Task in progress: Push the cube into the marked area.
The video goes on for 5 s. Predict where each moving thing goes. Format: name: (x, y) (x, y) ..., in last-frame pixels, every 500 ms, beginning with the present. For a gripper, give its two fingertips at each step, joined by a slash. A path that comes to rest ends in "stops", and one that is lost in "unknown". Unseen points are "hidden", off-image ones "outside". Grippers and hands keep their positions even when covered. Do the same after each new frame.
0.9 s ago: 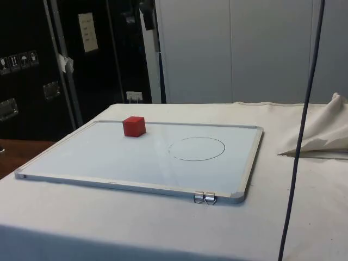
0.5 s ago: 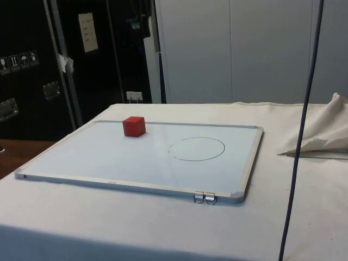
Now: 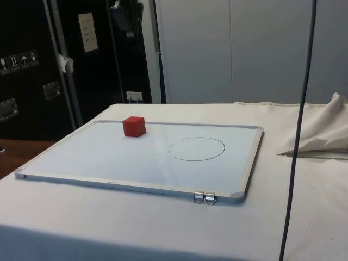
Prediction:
red cube: (134, 127) (134, 127) (134, 127) (134, 127) (134, 127) (134, 127) (141, 127) (148, 128) (154, 128) (159, 129) (163, 130)
black robot gripper: (131, 36)/(132, 43) (117, 56)/(119, 65) (102, 76)/(107, 87) (102, 89)/(108, 99) (105, 101)/(108, 108) (117, 119)/(117, 117) (126, 123)/(127, 121) (136, 127)/(137, 125) (145, 129)/(146, 127) (153, 128)/(153, 127) (161, 127)/(161, 126)

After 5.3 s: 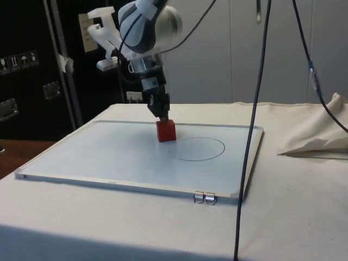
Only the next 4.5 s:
red cube: (166, 130) (166, 133) (168, 136) (173, 139) (176, 143) (176, 143) (182, 143) (191, 144) stops
black robot gripper: (165, 127)/(166, 125) (162, 130)/(163, 129) (161, 134)/(161, 132) (168, 136)/(169, 135) (171, 141)/(172, 139) (164, 147)/(165, 145) (167, 150)/(169, 148) (172, 149)/(173, 146) (162, 139)/(163, 137) (152, 129)/(153, 127)

